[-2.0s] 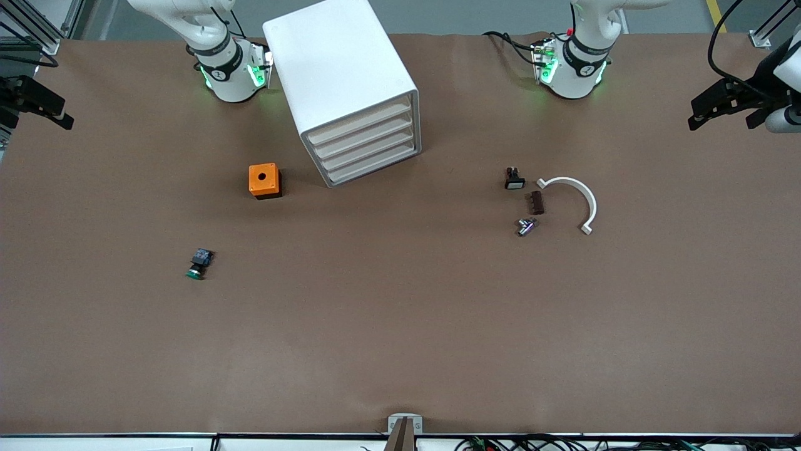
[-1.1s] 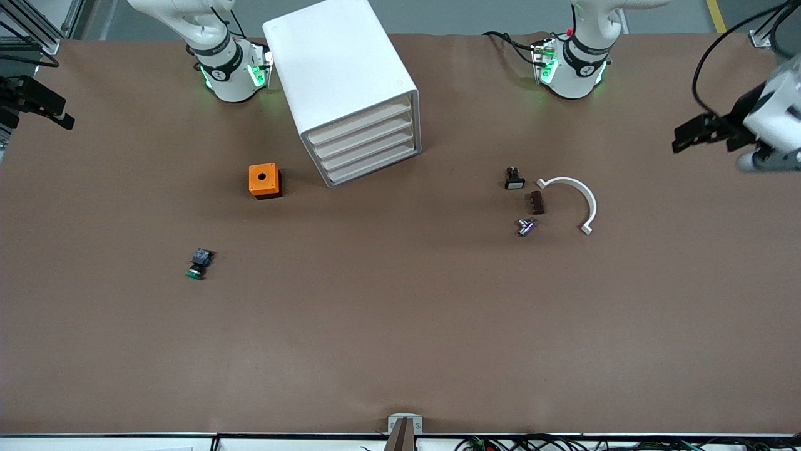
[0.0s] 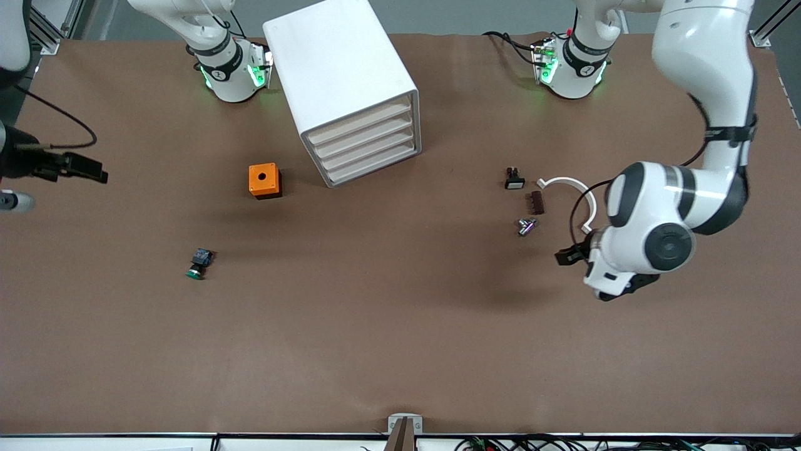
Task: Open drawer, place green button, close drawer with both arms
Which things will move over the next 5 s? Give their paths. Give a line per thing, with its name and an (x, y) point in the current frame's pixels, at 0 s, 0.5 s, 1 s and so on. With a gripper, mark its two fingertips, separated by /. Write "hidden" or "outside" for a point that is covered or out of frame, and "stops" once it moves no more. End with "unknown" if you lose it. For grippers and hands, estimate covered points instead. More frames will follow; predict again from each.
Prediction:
green push button: (200, 263) (200, 263) (200, 263) (200, 263) (200, 263) (200, 263) (201, 259) (183, 250) (146, 200) (170, 195) (210, 196)
white cabinet drawer: (354, 121) (354, 121) (354, 121) (354, 121) (354, 121) (354, 121) (354, 121) (354, 121) (354, 121) (360, 134) (368, 150)
robot's left gripper: (561, 254)/(595, 238) (491, 240)/(513, 213) (454, 236)/(463, 203) (423, 204)/(424, 175) (407, 179)/(407, 155) (396, 163)/(396, 145) (393, 145)/(392, 129) (391, 133)/(391, 127) (392, 132)/(392, 130) (397, 143)/(397, 141) (406, 161)/(406, 158)
robot's right gripper: (58, 179)/(104, 180) (92, 213)/(132, 222) (150, 239)/(183, 250) (169, 253)/(200, 262) (181, 254)/(211, 262) (190, 254)/(211, 259) (201, 250)/(213, 254) (185, 238)/(199, 242) (152, 181)/(168, 187) (162, 168)/(178, 177) (220, 181)/(234, 190)

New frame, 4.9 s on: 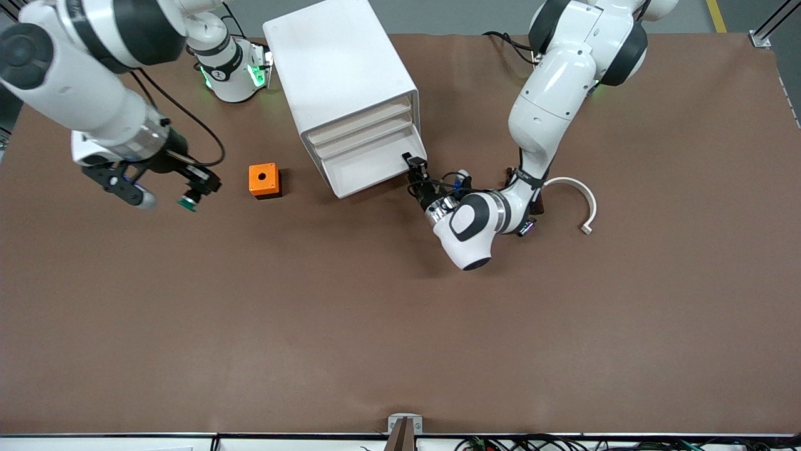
green push button: (193, 195) (268, 195) (316, 187) (365, 179) (386, 171) (390, 170) stops
white cabinet drawer: (365, 145) (376, 166) stops
robot's left gripper: (404, 157)/(404, 154) (415, 179)/(415, 176) (418, 187)/(418, 175) (420, 202)/(425, 177) (444, 234)/(458, 204) (456, 266)/(476, 239) (451, 287)/(474, 264) (444, 284)/(471, 264) (431, 276)/(462, 259) (428, 272)/(459, 256) (414, 262)/(445, 247)
robot's right gripper: (203, 178)/(218, 186) (275, 182)/(289, 192) (332, 178)/(343, 189) (375, 165)/(386, 176) (387, 163)/(397, 172) (389, 160)/(400, 169) (393, 159)/(404, 167) (392, 155)/(411, 170) (377, 156)/(407, 174) (306, 171)/(346, 180) (175, 186)/(223, 188)

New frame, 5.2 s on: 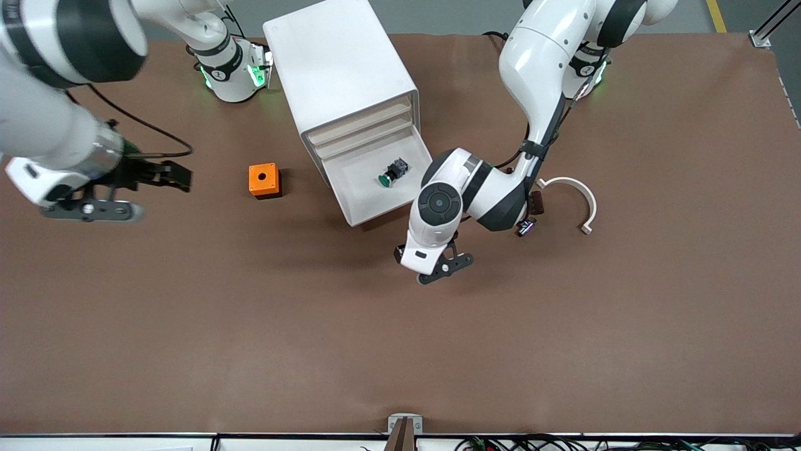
green push button: (393, 172) hidden hidden hidden (376, 143) hidden hidden hidden hidden hidden hidden
white cabinet drawer: (378, 170) (375, 165) (373, 160) (367, 148) (363, 139) (357, 127) stops
robot's left gripper: (406, 257)/(438, 243) (389, 238)/(421, 228) (376, 208)/(408, 200) (368, 195)/(399, 187) (361, 185)/(391, 175) (353, 171)/(382, 161) (350, 166)/(379, 156) (361, 197)/(391, 185) (446, 239)/(480, 225) (558, 239)/(594, 226) (630, 205)/(673, 198)
robot's right gripper: (136, 185)/(185, 186) (83, 183)/(131, 185) (69, 182)/(117, 181) (55, 182)/(106, 180) (52, 173)/(102, 172) (26, 157)/(77, 158) (25, 142)/(76, 143) (28, 141)/(78, 141) (41, 141)/(90, 141) (45, 134)/(94, 133) (39, 131)/(89, 132)

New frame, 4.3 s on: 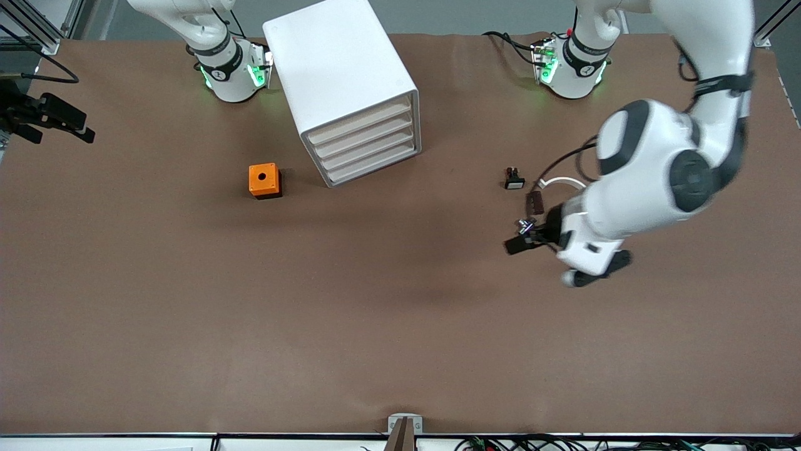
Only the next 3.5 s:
robot's left gripper: (506, 248)/(541, 233) (604, 222)/(644, 211) (661, 181)/(706, 177) (691, 149)/(740, 146) (691, 136)/(743, 134) (694, 132)/(746, 130) (692, 132)/(744, 130) (693, 144)/(745, 142)
robot's right gripper: (43, 139)/(92, 138) (45, 132)/(94, 132) (35, 132)/(86, 132) (29, 135)/(81, 136) stops

